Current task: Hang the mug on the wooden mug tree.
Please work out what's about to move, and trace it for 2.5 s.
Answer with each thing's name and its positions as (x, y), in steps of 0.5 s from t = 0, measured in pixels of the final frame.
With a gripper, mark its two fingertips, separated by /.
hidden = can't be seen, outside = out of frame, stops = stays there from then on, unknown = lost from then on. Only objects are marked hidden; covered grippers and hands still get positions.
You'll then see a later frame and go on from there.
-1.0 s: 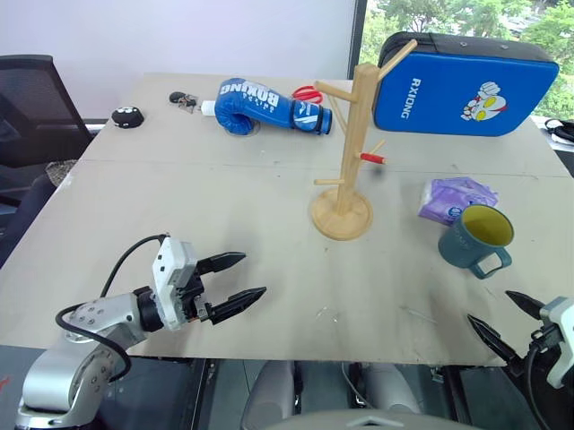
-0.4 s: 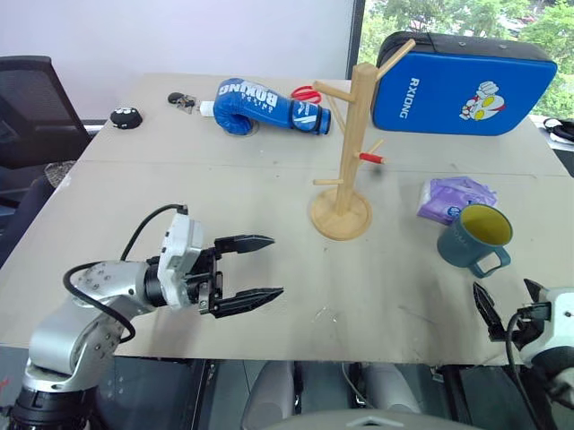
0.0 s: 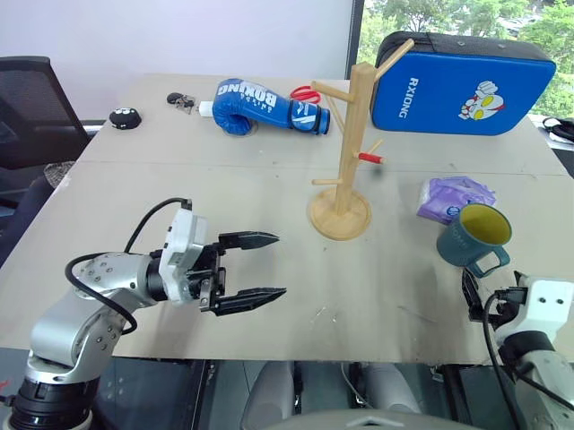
teal mug with yellow interior: (474, 240) (479, 242) (467, 234) (404, 193) (375, 188) (352, 192)
left gripper: (279, 238)/(286, 290) (277, 242)/(284, 295) (271, 238)/(278, 288) (243, 225)/(248, 271) (243, 225)/(258, 268) (237, 225)/(254, 266)
right gripper: (465, 269)/(515, 271) (487, 259)/(510, 254) (485, 238)/(496, 233) (428, 172)/(433, 164) (397, 165)/(402, 156) (361, 168)/(375, 150)

